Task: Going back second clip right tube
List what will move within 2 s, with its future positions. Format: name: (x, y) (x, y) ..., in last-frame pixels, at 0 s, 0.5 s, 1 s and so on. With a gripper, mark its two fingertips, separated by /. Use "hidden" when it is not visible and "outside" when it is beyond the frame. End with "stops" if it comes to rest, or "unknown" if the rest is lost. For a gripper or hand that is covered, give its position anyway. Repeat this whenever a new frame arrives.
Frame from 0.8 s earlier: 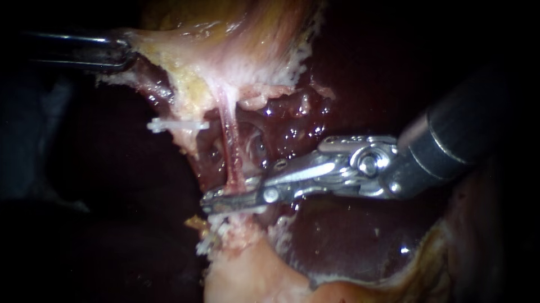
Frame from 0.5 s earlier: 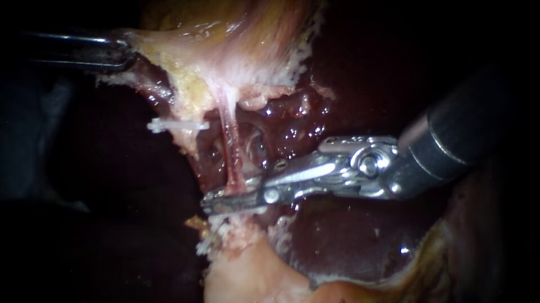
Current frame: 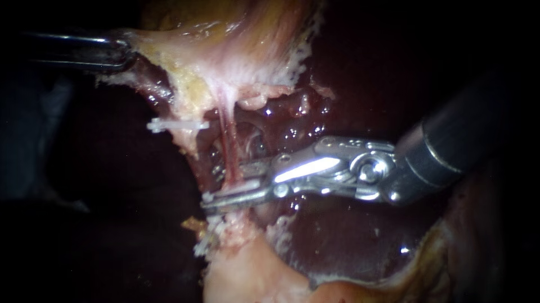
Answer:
white plastic clip: (232, 190) (246, 187) (232, 192) (229, 192) (240, 192)
gallbladder with tubes: (220, 52) (219, 52) (219, 52) (219, 52) (235, 56)
left gripper: (135, 44)/(132, 63) (134, 44)/(132, 63) (134, 44)/(132, 63) (134, 44)/(132, 63) (156, 57)/(154, 76)
right gripper: (213, 173)/(202, 206) (251, 159)/(246, 207) (304, 153)/(301, 205) (313, 150)/(314, 203) (316, 150)/(316, 203)

